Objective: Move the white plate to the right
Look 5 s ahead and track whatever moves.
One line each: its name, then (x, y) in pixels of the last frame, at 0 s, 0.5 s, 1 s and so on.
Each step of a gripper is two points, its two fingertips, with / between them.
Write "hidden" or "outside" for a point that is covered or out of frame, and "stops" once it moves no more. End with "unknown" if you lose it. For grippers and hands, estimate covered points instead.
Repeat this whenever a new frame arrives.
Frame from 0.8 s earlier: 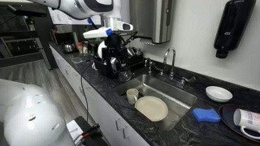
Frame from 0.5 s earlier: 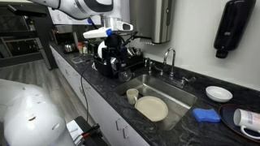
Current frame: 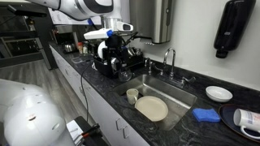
cream plate: (152, 108) (152, 108) (152, 108) (152, 108) (152, 108) (152, 108) (153, 107) (156, 106) (160, 102) (171, 96) (189, 109)
gripper: (124, 71)/(111, 69) (130, 80)/(120, 76) (132, 88)/(124, 82) (135, 95)/(125, 91) (141, 100)/(131, 96) (142, 104)/(132, 101) (144, 106)/(137, 104) (143, 104)/(140, 104) (147, 95)/(146, 95) (152, 85)/(152, 85) (168, 95)/(167, 95)

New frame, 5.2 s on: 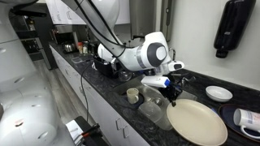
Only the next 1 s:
cream plate: (197, 122) (199, 143) (199, 144)
gripper: (174, 104)/(173, 104) (181, 125)/(180, 124) (184, 119)/(175, 114)

